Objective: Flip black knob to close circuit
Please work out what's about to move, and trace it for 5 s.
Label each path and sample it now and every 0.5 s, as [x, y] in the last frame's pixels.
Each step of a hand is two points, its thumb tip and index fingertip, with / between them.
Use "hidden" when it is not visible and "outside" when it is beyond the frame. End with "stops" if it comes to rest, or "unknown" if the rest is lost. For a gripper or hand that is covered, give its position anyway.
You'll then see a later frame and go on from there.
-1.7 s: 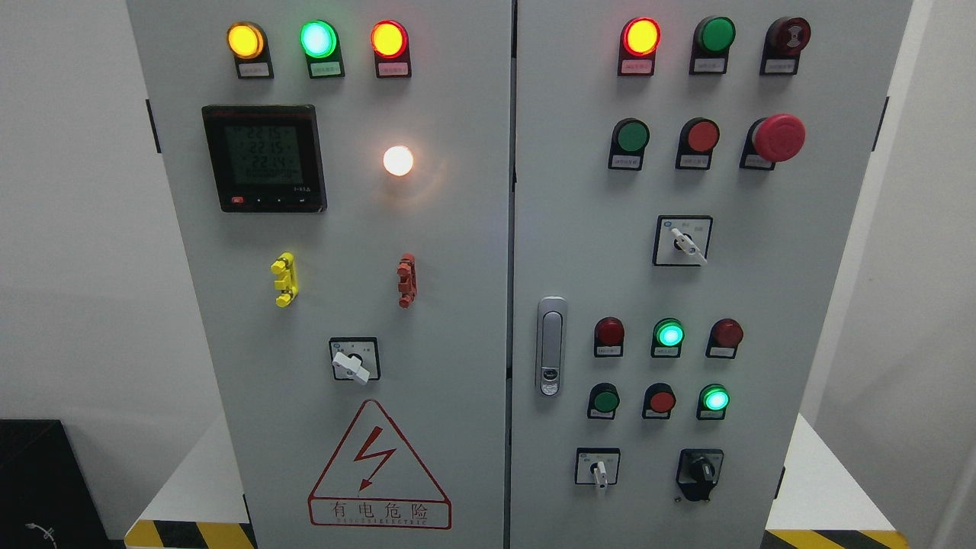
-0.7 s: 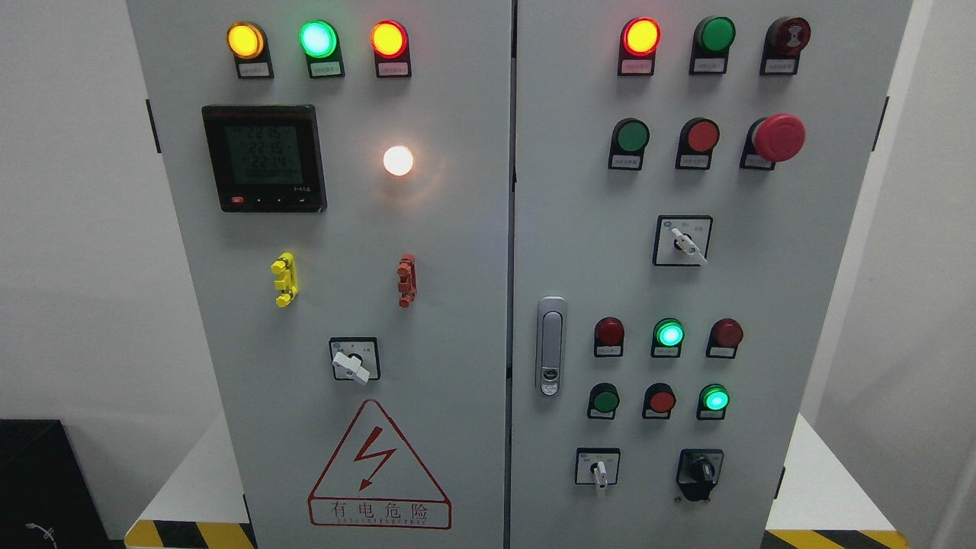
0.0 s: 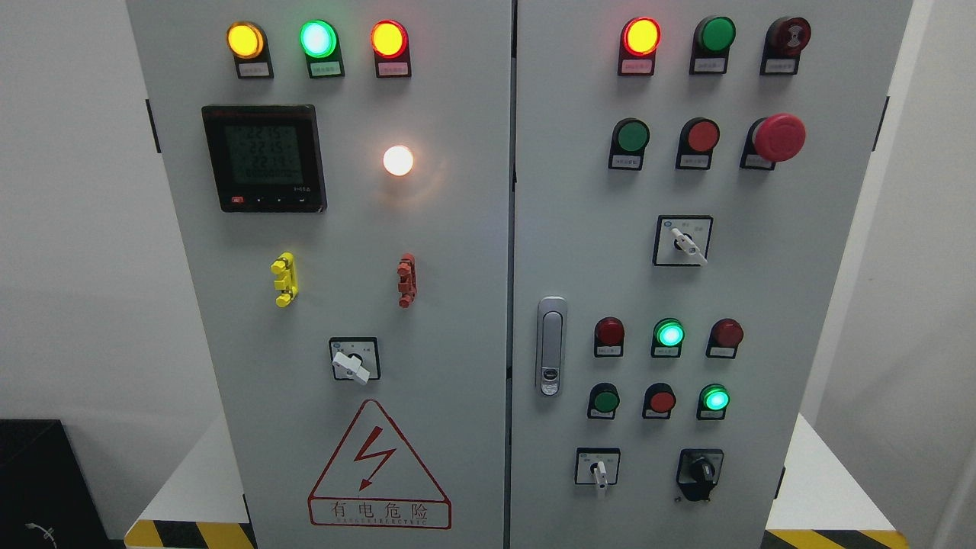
right robot hand: outside outside outside outside outside outside outside outside [686, 513]/[740, 537] [687, 498]/[741, 522] [688, 486]/[741, 511]

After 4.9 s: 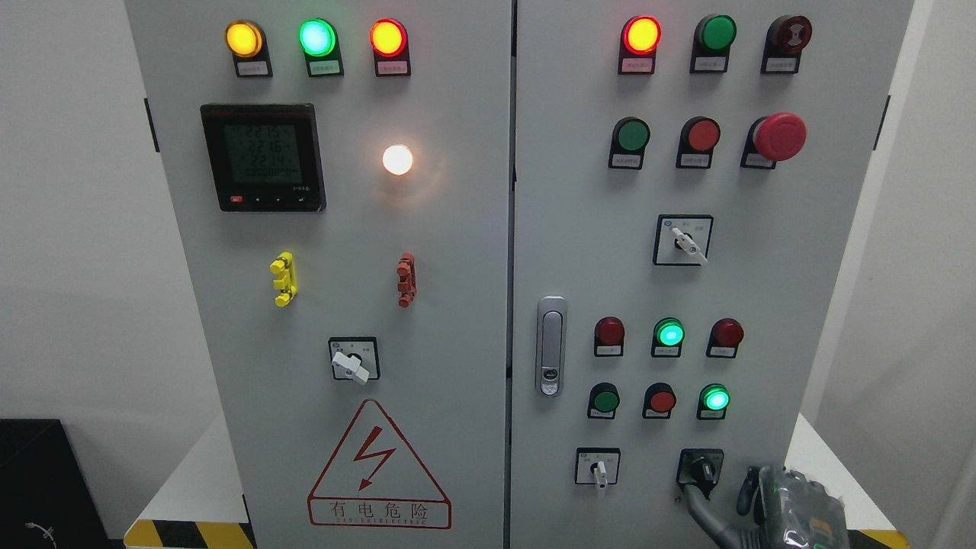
right robot hand: [688, 486]/[741, 511] [688, 486]/[741, 510] [688, 486]/[740, 510] [688, 486]/[742, 509] [690, 486]/[746, 508] [694, 486]/[752, 509] [701, 489]/[758, 509] [708, 493]/[764, 509] stops

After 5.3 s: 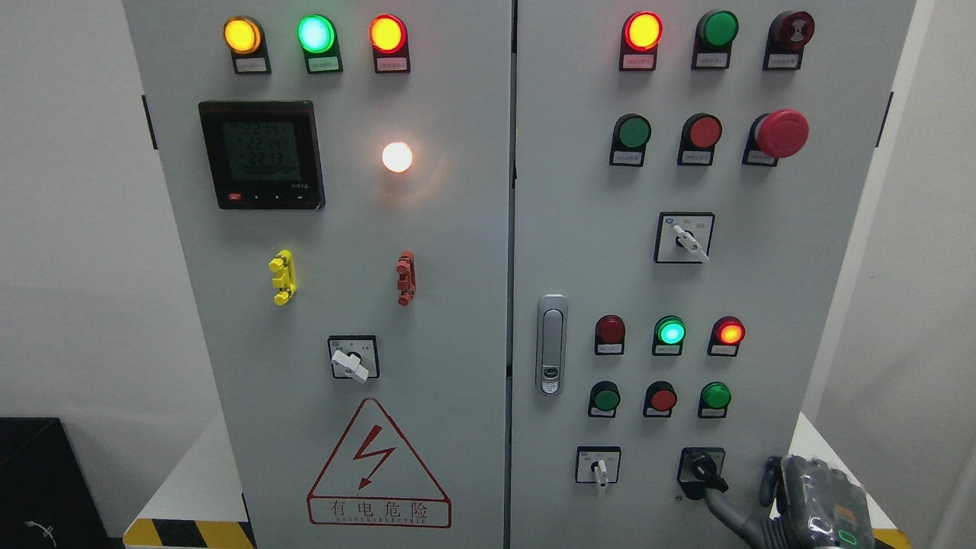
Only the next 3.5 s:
right robot hand: [709, 490]/[764, 503] [705, 489]/[759, 501] [698, 488]/[754, 504] [696, 492]/[746, 507] [705, 514]/[732, 520] [714, 536]/[719, 534] [715, 543]/[723, 544] [706, 532]/[747, 547]

